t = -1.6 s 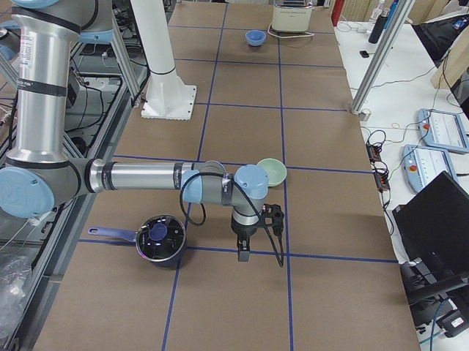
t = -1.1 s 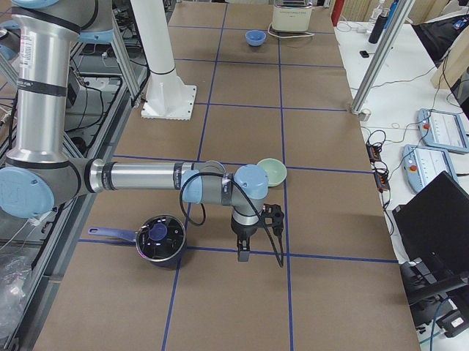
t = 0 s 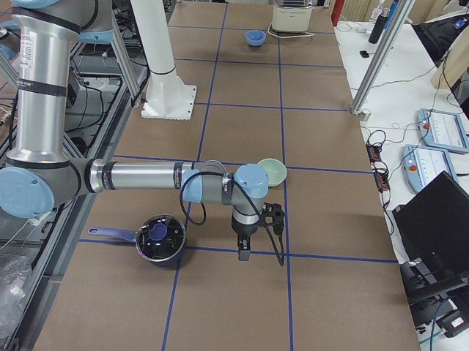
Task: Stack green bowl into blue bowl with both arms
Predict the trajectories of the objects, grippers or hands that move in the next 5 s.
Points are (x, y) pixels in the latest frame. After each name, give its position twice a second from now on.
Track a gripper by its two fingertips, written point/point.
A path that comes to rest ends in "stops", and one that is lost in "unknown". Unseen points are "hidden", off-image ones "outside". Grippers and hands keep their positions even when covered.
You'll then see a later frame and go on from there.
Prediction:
blue bowl: (255, 38) (255, 38) (255, 38) (255, 38) (257, 38) (259, 38) (262, 39) (262, 59) (260, 78) (257, 88) (253, 97)
robot's left gripper: outside outside/(267, 4) (263, 16)/(262, 22) (261, 24)/(260, 30) (260, 31)/(259, 32) (259, 32)/(259, 32) (263, 33)/(263, 33) (268, 48)/(268, 48) (258, 79)/(258, 80) (254, 90)/(254, 91) (252, 92)/(252, 92)

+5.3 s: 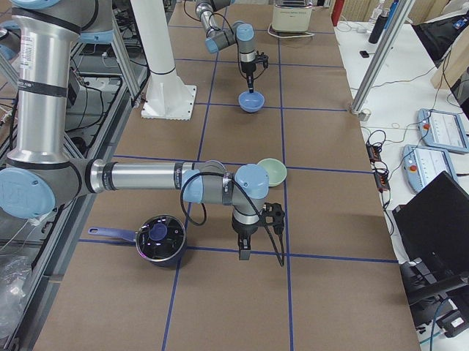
green bowl: (271, 173) (271, 173) (271, 173) (271, 173) (271, 173) (271, 173) (271, 173) (271, 173) (276, 159) (280, 144) (272, 117)
robot's left gripper: (251, 92)/(251, 93) (251, 84)/(251, 91) (261, 55)/(259, 63) (272, 21)/(269, 29) outside outside outside outside outside outside outside
robot's right gripper: (241, 231)/(242, 256) (244, 228)/(246, 253) (262, 201)/(267, 225) (267, 169)/(270, 190) (266, 158)/(268, 177) (270, 167)/(272, 184) (269, 176)/(271, 190) (267, 180)/(268, 190) (269, 182)/(269, 182) (281, 154)/(281, 155) (273, 120)/(273, 121)

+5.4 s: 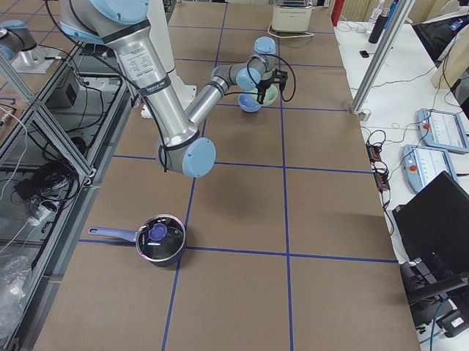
green bowl: (265, 94) (255, 95) (250, 96) (251, 98) stops
robot's right gripper: (261, 103)/(261, 104) (248, 98)/(247, 99) (247, 103)/(247, 103) (248, 105)/(248, 106) (248, 105)/(248, 106) (249, 106)/(248, 107) (249, 106)/(249, 107) (249, 104)/(249, 107) (265, 98)/(262, 110) (288, 118)/(288, 133) (290, 164)/(295, 182)

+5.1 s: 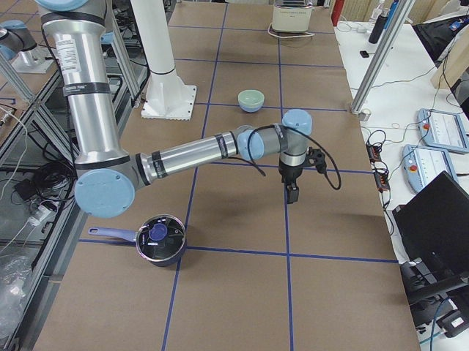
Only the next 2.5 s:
robot's right gripper: (285, 181)/(290, 200) (255, 223)/(254, 247) (249, 230)/(246, 255) stops

